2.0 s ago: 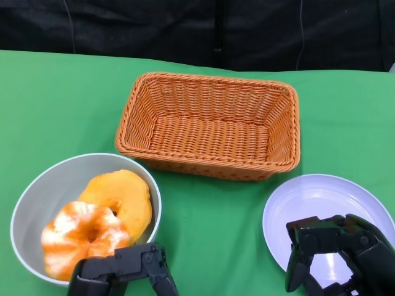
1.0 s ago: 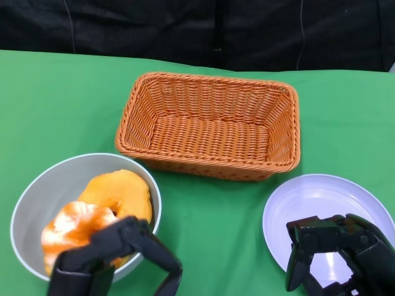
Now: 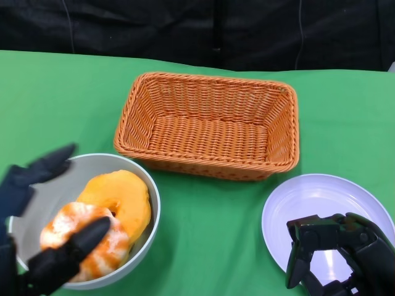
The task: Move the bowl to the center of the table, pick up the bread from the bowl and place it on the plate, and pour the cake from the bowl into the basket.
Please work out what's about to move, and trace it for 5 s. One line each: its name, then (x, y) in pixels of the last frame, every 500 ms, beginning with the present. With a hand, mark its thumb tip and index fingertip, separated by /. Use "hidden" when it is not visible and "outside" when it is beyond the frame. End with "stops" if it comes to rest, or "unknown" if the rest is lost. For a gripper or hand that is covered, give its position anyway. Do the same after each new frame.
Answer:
grey bowl: (86, 220) (86, 220) (86, 220) (87, 220) (95, 218) (103, 216) (108, 215) (112, 220) (113, 226) stops
orange and white striped bread: (86, 242) (86, 242) (86, 242) (88, 241) (98, 239) (108, 236) (117, 235) (135, 238) (139, 240) stops
golden ring bread: (115, 207) (115, 207) (115, 207) (116, 206) (122, 203) (128, 199) (131, 197) (131, 198) (125, 203) stops
magenta striped cake: hidden hidden hidden hidden hidden hidden hidden (108, 259) (117, 267) stops
left black robot hand: (109, 220)/(76, 146) (78, 217)/(49, 162) (47, 215)/(22, 178) (26, 213)/(3, 190) (43, 211)/(21, 185) (59, 208)/(38, 179) (79, 206)/(59, 174) (101, 212)/(88, 179) (92, 202)/(75, 171) (69, 207)/(40, 162) (64, 211)/(32, 169)

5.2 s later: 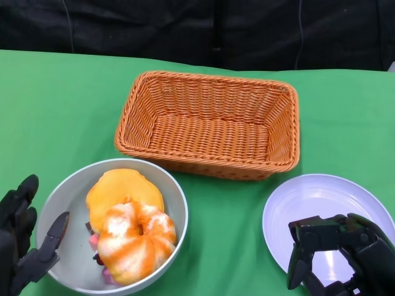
grey bowl: (112, 226) (112, 226) (117, 226) (136, 226) (160, 226) (184, 226) (194, 226) (201, 226) (206, 226) stops
orange and white striped bread: (136, 242) (136, 242) (142, 242) (160, 242) (184, 243) (207, 244) (218, 244) (225, 243) (231, 243) stops
golden ring bread: (125, 203) (125, 203) (129, 203) (146, 203) (168, 203) (190, 203) (200, 203) (207, 203) (212, 202) stops
salmon pink cake with cherry: (113, 250) (113, 250) (117, 249) (134, 249) (157, 249) (179, 249) (190, 249) (197, 249) (203, 249) stops
magenta striped cake: (115, 268) (115, 268) (119, 267) (136, 267) (159, 267) (181, 268) (192, 267) (199, 267) (205, 267) stops
brown chocolate cake: (106, 223) (106, 223) (109, 221) (125, 221) (147, 221) (168, 222) (178, 222) (185, 221) (190, 221) stops
left black robot hand: (68, 212)/(36, 176) (68, 214)/(41, 185) (68, 208)/(53, 190) (80, 202)/(72, 192) (102, 199)/(95, 194) (124, 197)/(118, 196) (130, 201)/(119, 194) (133, 207)/(114, 191) (135, 214)/(110, 188) (140, 222)/(110, 183) (143, 225)/(113, 179)
right black robot hand: (302, 273)/(290, 289) (304, 273)/(291, 289) (305, 273)/(292, 289) (305, 273)/(292, 288) (305, 273)/(292, 288) (305, 273)/(291, 287) (297, 264)/(282, 249) (287, 251)/(271, 200) (273, 242)/(254, 162) (246, 244)/(216, 166) (222, 258)/(187, 187)

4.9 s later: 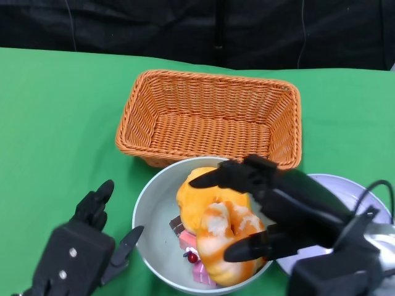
orange and white striped bread: (231, 243) (231, 243) (235, 244) (236, 242) (236, 233) (222, 205) (215, 145) (237, 126) (293, 135) (334, 157) (341, 194)
left black robot hand: (143, 226)/(112, 180) (143, 221)/(116, 175) (146, 219)/(121, 172) (147, 220)/(123, 173) (148, 222)/(125, 175) (149, 222)/(126, 175) (152, 224)/(129, 177) (156, 228)/(133, 181) stops
right black robot hand: (223, 256)/(189, 184) (216, 268)/(181, 201) (224, 265)/(190, 210) (224, 255)/(203, 225) (226, 241)/(219, 229) (218, 212)/(211, 200) (210, 148)/(205, 135) (231, 129)/(225, 117) (285, 138)/(281, 132) (323, 158)/(320, 157) (332, 196)/(318, 183)

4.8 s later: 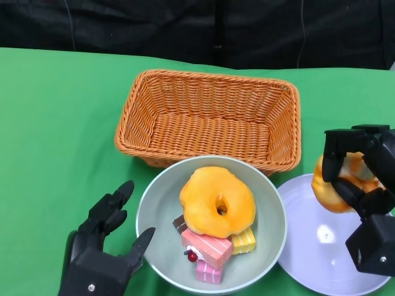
orange and white striped bread: (344, 182) (336, 213) (323, 202) stops
golden ring bread: (217, 202) (217, 202) (217, 202) (217, 202) (217, 202) (217, 202) (218, 203) (219, 204) (221, 205) (234, 213) (239, 206)
brown chocolate cake: (194, 220) (194, 220) (194, 220) (194, 220) (194, 220) (194, 220) (194, 220) (196, 224) (198, 227) (200, 225) (201, 224)
yellow striped cake: (240, 232) (240, 232) (240, 232) (240, 232) (240, 232) (240, 232) (240, 233) (241, 238) (241, 243) (248, 245) (245, 241)
left black robot hand: (154, 228)/(133, 181) (154, 228)/(133, 181) (154, 228)/(133, 181) (155, 228)/(134, 181) (160, 227)/(138, 180) (161, 227)/(140, 180) (163, 227)/(141, 179) stops
right black robot hand: (331, 180)/(327, 181) (333, 220)/(306, 184) (320, 212)/(302, 143) (304, 202)/(289, 118) (260, 209)/(235, 119) (235, 241)/(195, 166) (231, 246)/(195, 186) (224, 232)/(201, 202) (218, 218)/(206, 218) (231, 202)/(216, 210) (239, 186)/(222, 197)

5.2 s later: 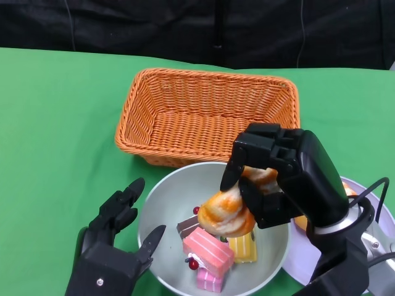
golden ring bread: (239, 200) (262, 166) (306, 155) (340, 165) (358, 187) (370, 207) (373, 216) (374, 222) (367, 223) (358, 224) (356, 224)
left black robot hand: (165, 225)/(143, 178) (164, 226)/(143, 179) (163, 228)/(142, 181) (162, 229)/(141, 182) (161, 229)/(140, 181) (160, 228)/(140, 181) (160, 227)/(140, 179) (160, 227)/(140, 179) (160, 227)/(140, 179) (160, 228)/(140, 179) (150, 240)/(143, 185)
right black robot hand: (241, 179)/(223, 191) (270, 143)/(252, 150) (318, 128)/(298, 135) (350, 137)/(331, 145) (361, 158)/(344, 170) (367, 177)/(350, 195) (364, 185)/(348, 202) (362, 196)/(346, 210) (351, 212)/(330, 193) (337, 228)/(311, 169) (329, 228)/(306, 155)

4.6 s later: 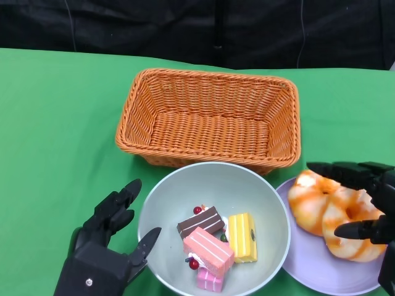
grey bowl: (214, 230) (214, 230) (214, 230) (214, 230) (214, 230) (214, 230) (215, 230) (217, 224) (216, 221) (220, 220) (222, 216)
salmon pink cake with cherry: (209, 252) (209, 252) (209, 252) (209, 252) (209, 252) (209, 252) (209, 251) (213, 243) (214, 239) (217, 241) (220, 238)
magenta striped cake: (212, 272) (212, 272) (212, 272) (212, 272) (212, 272) (212, 272) (212, 271) (218, 257) (222, 251) (225, 260) (229, 258)
brown chocolate cake: (201, 224) (201, 224) (201, 224) (201, 224) (201, 224) (201, 224) (202, 223) (205, 212) stops
yellow striped cake: (241, 238) (241, 238) (241, 238) (241, 238) (241, 238) (241, 238) (242, 237) (246, 224) (246, 217) (249, 222) (251, 218)
left black robot hand: (160, 228)/(140, 179) (147, 243)/(143, 187) (134, 258)/(146, 194) (127, 272)/(155, 205) (141, 278)/(180, 232) (149, 275)/(181, 253) (152, 274)/(175, 269) (157, 271)/(182, 269) (166, 272)/(188, 271) (177, 275)/(197, 269) (178, 277)/(200, 267)
right black robot hand: (335, 232)/(307, 165) (327, 227)/(305, 153) (320, 222)/(304, 141) (315, 216)/(304, 130) (313, 212)/(308, 125) (312, 212)/(304, 130) (312, 214)/(302, 134) (311, 217)/(302, 138) (311, 218)/(300, 139) (310, 217)/(299, 140) (315, 202)/(310, 131)

